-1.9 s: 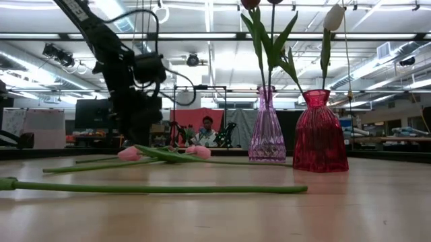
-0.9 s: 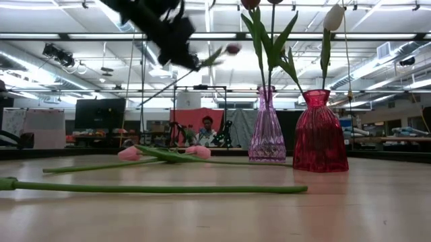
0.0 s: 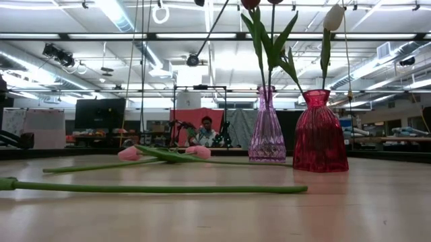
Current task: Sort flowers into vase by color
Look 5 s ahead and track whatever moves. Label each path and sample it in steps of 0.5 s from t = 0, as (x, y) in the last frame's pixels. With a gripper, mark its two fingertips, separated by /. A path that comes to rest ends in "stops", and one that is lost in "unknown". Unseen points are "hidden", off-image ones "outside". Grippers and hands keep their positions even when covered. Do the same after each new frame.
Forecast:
dark red tulip: (217, 19) (217, 18) (217, 18) (277, 12) (283, 11) (277, 16) (276, 28) (274, 22) (271, 20) (270, 31) (269, 58)
robot's left gripper: outside outside outside outside (201, 37)/(203, 32) (190, 65)/(192, 60) (188, 71)/(190, 66) stops
robot's right gripper: outside outside outside outside outside outside outside outside outside outside outside/(261, 0)

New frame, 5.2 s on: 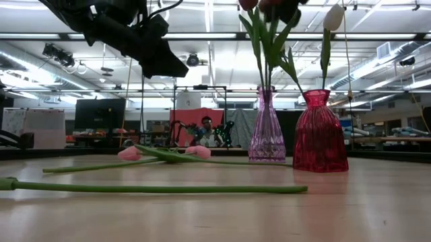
dark red tulip: (269, 71) (267, 80) stops
pink tulip: (195, 158) (195, 158) (195, 158) (195, 159) (189, 157) (173, 99) hidden hidden hidden hidden hidden
robot's left gripper: (185, 75)/(188, 71) (179, 87)/(181, 80) (180, 119)/(181, 115) (186, 148)/(184, 153) (179, 161)/(178, 163) (164, 112)/(164, 112) outside outside outside outside outside
robot's right gripper: (267, 17)/(266, 20) (292, 5)/(290, 16) outside outside outside outside outside outside outside outside outside

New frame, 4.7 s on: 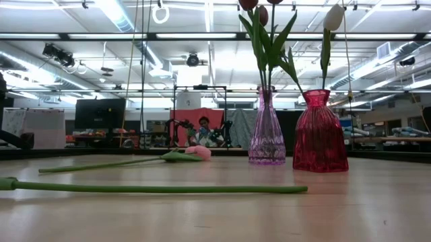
pink tulip: hidden hidden hidden hidden (330, 12) (325, 21) (321, 34) (313, 43) (305, 52) stops
robot's left gripper: outside outside outside outside (196, 28)/(197, 20) (186, 55)/(188, 48) (183, 62)/(186, 55) (180, 68)/(183, 60) (179, 69)/(183, 62) (164, 97)/(168, 91) (155, 146)/(161, 145)
robot's right gripper: outside outside outside outside outside outside outside (309, 35)/(302, 50) (344, 13)/(324, 39) (362, 7)/(340, 35) (352, 16)/(337, 41)

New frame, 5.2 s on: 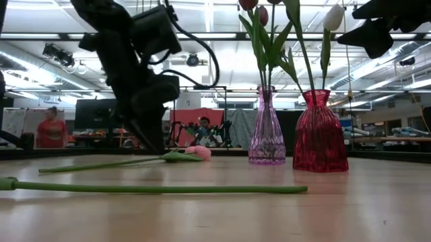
pink tulip: (135, 161) (148, 161) (159, 137) (147, 150) (141, 154) (167, 108) (191, 40) (209, 9) hidden hidden hidden
robot's left gripper: (156, 153)/(162, 153) (162, 162)/(162, 162) (163, 136)/(163, 136) (149, 156)/(153, 156) (153, 165)/(154, 166) (170, 104)/(170, 104) outside outside outside outside outside
robot's right gripper: (353, 17)/(338, 41) (353, 22)/(337, 46) (352, 23)/(337, 47) (350, 26)/(336, 49) (351, 28)/(335, 50) (350, 26)/(335, 48) outside/(322, 5) outside outside outside outside

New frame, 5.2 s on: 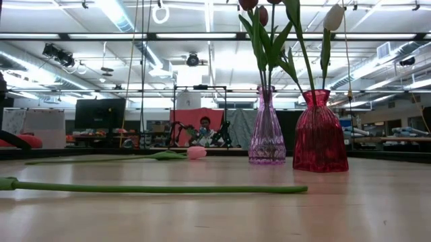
pink tulip: hidden hidden (213, 7) (212, 7) (212, 7) (213, 8) hidden hidden hidden hidden (327, 12)

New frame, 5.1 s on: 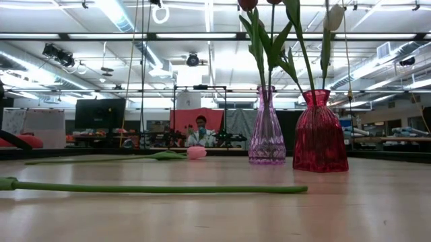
pink tulip: (327, 12) (313, 17) (317, 24) (321, 34) (325, 46) (330, 49) (335, 52) (339, 54) stops
pink tulip: (126, 157) (126, 157) (126, 157) (126, 157) (126, 157) (126, 158) (126, 158) (128, 155) (138, 80) (138, 23) hidden
robot's left gripper: outside (175, 29)/(174, 21) (177, 26)/(176, 18) (177, 35)/(176, 26) (167, 94)/(169, 89) (160, 127)/(164, 128) (175, 147)/(181, 149) (182, 160)/(183, 161) (184, 62)/(184, 62) outside outside
robot's right gripper: outside outside outside outside outside/(310, 0) outside outside outside outside outside outside

